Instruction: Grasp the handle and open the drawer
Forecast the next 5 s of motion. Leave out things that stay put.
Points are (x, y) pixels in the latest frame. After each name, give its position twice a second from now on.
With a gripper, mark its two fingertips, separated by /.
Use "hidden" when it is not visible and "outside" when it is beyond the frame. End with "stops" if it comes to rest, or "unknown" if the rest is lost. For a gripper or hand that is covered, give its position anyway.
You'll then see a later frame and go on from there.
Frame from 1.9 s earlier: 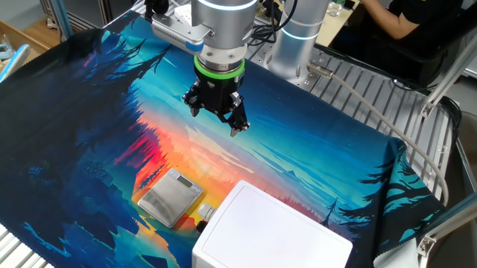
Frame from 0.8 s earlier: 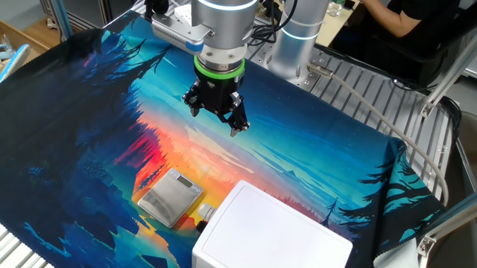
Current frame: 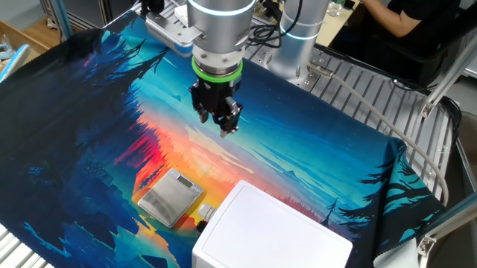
black two-finger gripper: (203, 121)/(223, 136) (210, 125)/(215, 131) (211, 126)/(215, 131) (211, 131)/(214, 136) (210, 138)/(213, 144) (213, 144)/(214, 150) (216, 150)/(216, 156) (215, 156)/(215, 163) (209, 164)/(208, 171) (207, 170)/(205, 177) (207, 171)/(206, 179)

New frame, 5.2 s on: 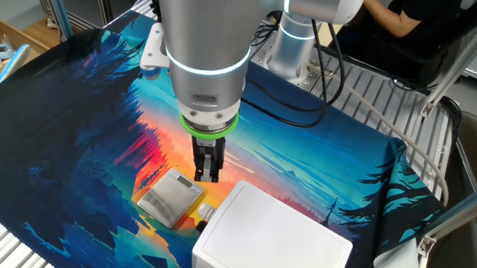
black two-finger gripper: (208, 170)/(206, 179) (209, 171)/(206, 180) (208, 169)/(206, 179) (207, 166)/(205, 177) (208, 160)/(206, 179) (208, 159)/(205, 179) (210, 159)/(204, 179) (211, 159)/(206, 178) (212, 160)/(206, 180) (212, 162)/(206, 182) (213, 164)/(205, 184)

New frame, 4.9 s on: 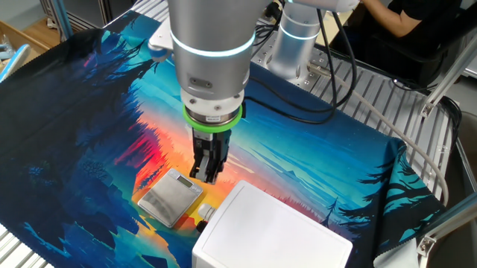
black two-finger gripper: (212, 163)/(206, 183) (213, 169)/(204, 190) (211, 176)/(200, 197) (206, 186)/(193, 207) (205, 193)/(190, 214) (206, 199)/(191, 220) (207, 201)/(191, 223) (207, 204)/(191, 226) (212, 200)/(196, 222) stops

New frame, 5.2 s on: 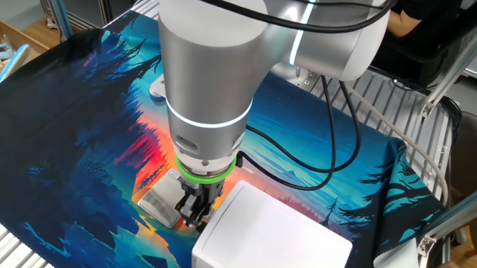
white plastic drawer: (266, 240) (266, 240) (266, 239) (265, 239) (263, 238) (261, 237) (259, 237) (257, 236) (255, 234) (252, 233) (250, 232)
black two-finger gripper: (210, 205)/(198, 223) (207, 208)/(200, 217) (207, 207)/(200, 217) (205, 207)/(198, 216) (202, 206)/(195, 216) (199, 205)/(192, 215) (197, 204)/(190, 214) (195, 203)/(188, 213) (193, 202)/(186, 211) (190, 199)/(183, 209) (187, 198)/(180, 207)

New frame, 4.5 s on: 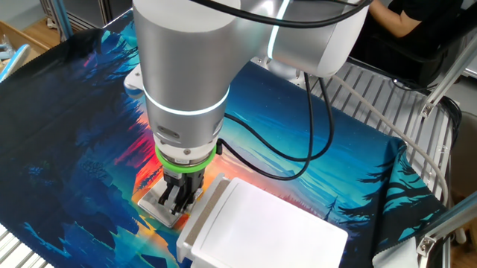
white plastic drawer: (252, 233) (250, 232) (247, 230) (245, 229) (241, 227) (238, 225) (234, 224) (230, 223) (226, 223) (219, 220) (215, 219)
white plastic cabinet: (268, 236) (268, 235) (268, 234) (267, 233) (266, 232) (265, 231) (264, 231) (263, 231) (261, 231) (259, 229) (257, 228)
black two-finger gripper: (190, 199)/(183, 209) (187, 198)/(180, 207) (183, 196)/(177, 205) (180, 195)/(174, 205) (176, 194)/(170, 204) (172, 193)/(166, 204) (167, 193)/(161, 204) (162, 193)/(156, 203) (157, 193)/(151, 204) (149, 191)/(143, 201) (143, 194)/(137, 204)

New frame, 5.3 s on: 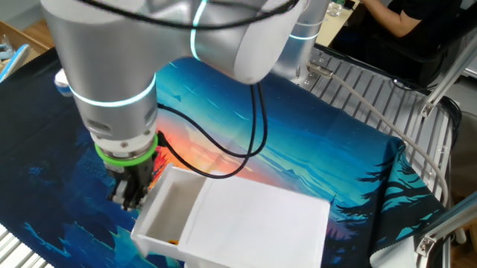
white plastic drawer: (212, 217) (222, 218) (233, 226) stops
white plastic cabinet: (256, 225) (265, 224) (280, 232) stops
black two-finger gripper: (141, 195)/(135, 205) (149, 194)/(140, 209) (153, 183)/(131, 217) (153, 186)/(128, 220) (150, 181)/(126, 216) (139, 182)/(116, 217) (146, 178)/(122, 212) (148, 174)/(126, 206) (148, 175)/(127, 207) (150, 180)/(130, 213) (155, 183)/(138, 215)

